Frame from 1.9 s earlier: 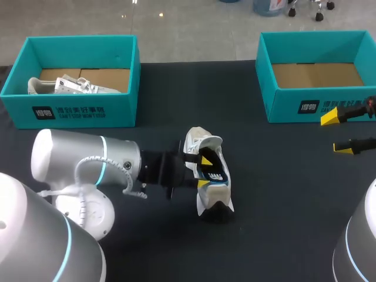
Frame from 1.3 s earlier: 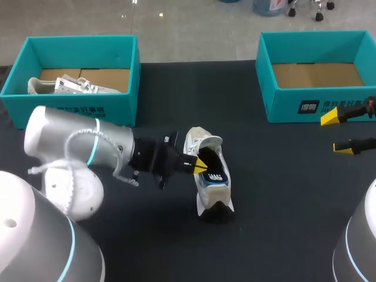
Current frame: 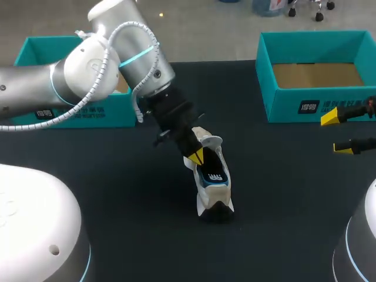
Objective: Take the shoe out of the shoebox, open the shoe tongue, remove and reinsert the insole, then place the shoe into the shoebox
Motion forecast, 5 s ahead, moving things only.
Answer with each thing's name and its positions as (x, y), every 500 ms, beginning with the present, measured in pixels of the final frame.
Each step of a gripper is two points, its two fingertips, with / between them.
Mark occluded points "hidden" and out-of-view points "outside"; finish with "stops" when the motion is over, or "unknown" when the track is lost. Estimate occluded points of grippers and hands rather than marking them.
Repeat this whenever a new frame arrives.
robot's left gripper: (199, 164)/(199, 164) (197, 166)/(196, 166) (202, 164)/(201, 164) (205, 171)/(205, 171) (213, 177)/(213, 177) (216, 181)/(216, 181) (218, 177)/(217, 177) (220, 181)/(220, 181) (218, 187)/(218, 187) (213, 192)/(213, 192) (215, 185)/(214, 185)

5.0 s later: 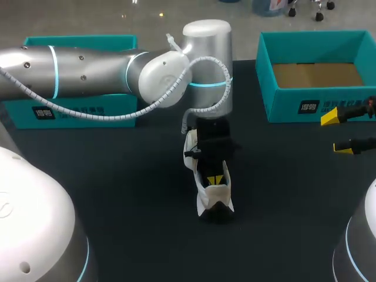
robot's left gripper: (215, 185)/(214, 185) (216, 193)/(216, 193) (221, 189)/(221, 189) (223, 189)/(223, 189) (218, 195)/(218, 195) (215, 192)/(214, 192) (214, 195)/(213, 195) (218, 192)/(217, 192) (212, 184)/(212, 184) (213, 186)/(213, 186) (209, 169)/(208, 169)

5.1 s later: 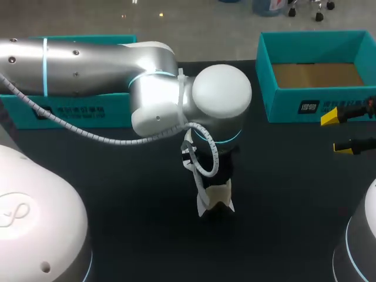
robot's left gripper: (208, 167)/(208, 167) (213, 165)/(203, 167) (223, 164)/(193, 170) (222, 160)/(192, 167) (221, 153)/(192, 161) (221, 149)/(192, 157) (218, 135)/(190, 144) (198, 119)/(192, 122) (196, 115)/(195, 115) (199, 121)/(198, 121) (211, 137)/(211, 137)

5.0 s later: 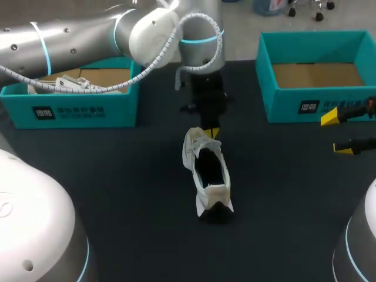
robot's left gripper: (211, 137)/(211, 137) (212, 149)/(211, 149) (218, 141)/(217, 141) (215, 149)/(215, 149) (215, 154)/(214, 154) (210, 150)/(209, 150) (210, 160)/(210, 160) (212, 145)/(212, 145) (214, 151)/(214, 151) (216, 154)/(216, 154) (213, 150)/(212, 150)

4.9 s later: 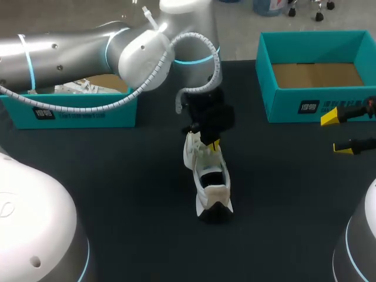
white sneaker with black heel: (208, 174) (208, 174) (208, 174) (208, 174) (208, 174) (208, 174) (208, 173) (208, 171) (209, 169) (204, 147) (204, 116)
black insole with blue edge: (208, 173) (208, 173) (208, 173) (208, 173) (208, 173) (208, 173) (208, 172) (208, 170) (209, 168) (204, 146) (205, 116)
robot's left gripper: (212, 150)/(212, 150) (215, 146)/(215, 147) (212, 153)/(212, 153) (212, 168)/(211, 168) (216, 176)/(217, 196) (209, 186)/(214, 215) (214, 188)/(217, 216) (216, 200)/(218, 216) (218, 208)/(219, 212) (213, 188)/(214, 192) (212, 159)/(213, 164)

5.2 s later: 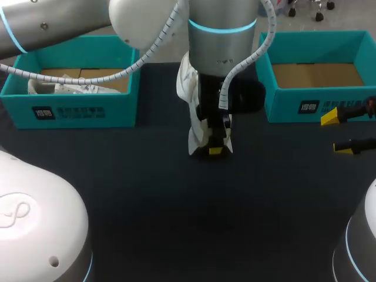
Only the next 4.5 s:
white sneaker with black heel: (204, 104) (204, 101) (179, 94) (132, 87) (84, 76) (50, 67) (32, 56) (26, 46) (26, 41) (27, 34)
black insole with blue edge: (205, 104) (205, 101) (179, 94) (132, 87) (84, 76) (50, 66) (32, 55) (26, 46) (26, 41) (27, 33)
robot's left gripper: (212, 148)/(213, 153) (212, 145)/(213, 150) (178, 131)/(178, 135) (126, 122)/(126, 126) (74, 107)/(73, 111) (37, 96)/(37, 99) (26, 83)/(25, 86) (20, 70)/(19, 72) (21, 67)/(21, 70) (15, 62)/(14, 65)

